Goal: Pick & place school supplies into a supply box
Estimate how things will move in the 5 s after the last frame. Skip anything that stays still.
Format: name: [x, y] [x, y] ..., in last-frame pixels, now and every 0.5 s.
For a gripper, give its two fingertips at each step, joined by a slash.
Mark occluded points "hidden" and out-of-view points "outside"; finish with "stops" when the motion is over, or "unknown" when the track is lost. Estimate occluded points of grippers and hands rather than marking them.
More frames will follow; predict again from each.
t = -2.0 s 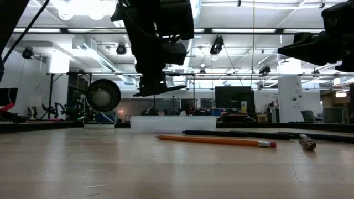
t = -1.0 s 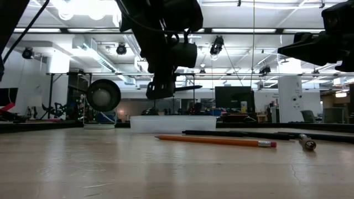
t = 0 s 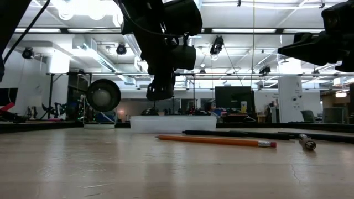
black pen: [215, 133] [215, 133] [215, 133] [215, 133] [215, 133] [215, 133] [215, 133] [215, 134] [213, 124] [203, 114] [191, 109]
robot's left gripper: [172, 89]/[172, 92] [180, 89]/[179, 92] [213, 101]/[213, 104] [212, 115]/[211, 117] [213, 130]/[211, 132] [216, 127]/[215, 129] [212, 131]/[211, 133] [213, 138]/[212, 139] [209, 131]/[208, 131] [202, 110]/[202, 110] [189, 107]/[188, 107]

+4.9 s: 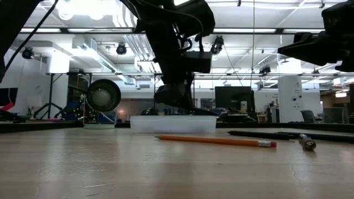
robot's left gripper: [190, 107]/[189, 108] [182, 104]/[181, 105] [179, 105]/[178, 107] [185, 108]/[185, 110] [194, 103]/[192, 105] [189, 109]/[187, 109] [177, 121]/[174, 122] [172, 139]/[169, 140] [170, 137]/[169, 137] [178, 127]/[178, 127] [176, 123]/[176, 123]

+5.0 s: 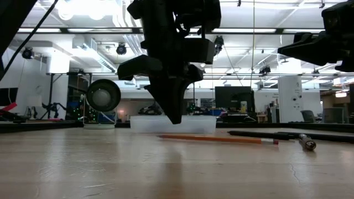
orange pencil: [218, 139] [218, 140] [218, 140] [218, 140] [218, 140] [218, 140] [218, 140] [217, 138] [219, 139] [224, 117] [214, 108]
robot's left gripper: [176, 123]/[176, 123] [176, 123]/[176, 123] [154, 126]/[152, 127] [155, 130]/[149, 131] [159, 134]/[153, 135] [161, 137]/[156, 138] [159, 141]/[156, 142] [155, 145]/[154, 145] [162, 133]/[162, 133] [173, 114]/[173, 114] [176, 106]/[176, 106]

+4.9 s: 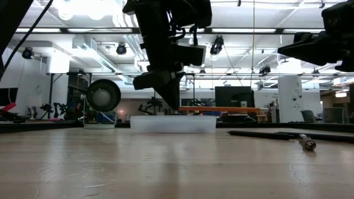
orange pencil: [217, 109] [205, 101] [186, 97] [176, 101] [172, 106] [170, 115] [170, 116] [170, 116] [170, 117] [171, 121] hidden
robot's left gripper: [176, 107]/[176, 107] [166, 99]/[166, 99] [153, 99]/[153, 99] [147, 105]/[147, 105] [143, 108]/[143, 108] [142, 108]/[142, 109] [142, 109]/[142, 109] [142, 109]/[143, 109] [144, 109]/[144, 110] [147, 108]/[148, 111] [169, 105]/[170, 108]

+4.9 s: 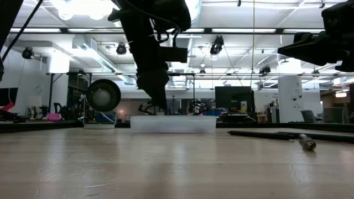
robot's left gripper: [166, 105]/[166, 108] [180, 97]/[180, 99] [171, 90]/[168, 90] [112, 45]/[106, 43] outside outside outside [77, 5]/[71, 2] [79, 24]/[73, 21] [84, 52]/[79, 51] [85, 59]/[79, 58]

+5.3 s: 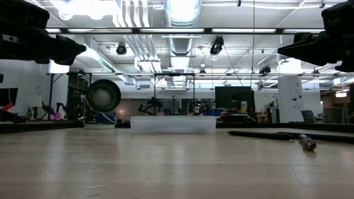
robot's left gripper: [85, 54]/[80, 53] [85, 58]/[79, 57] [85, 58]/[79, 56] [85, 60]/[79, 59] stops
robot's right gripper: [281, 53]/[278, 53] [281, 53]/[278, 53] [281, 53]/[278, 53] [280, 52]/[278, 51] outside outside outside [266, 12]/[267, 14] [266, 27]/[268, 29] [264, 38]/[267, 40] [261, 54]/[264, 55]

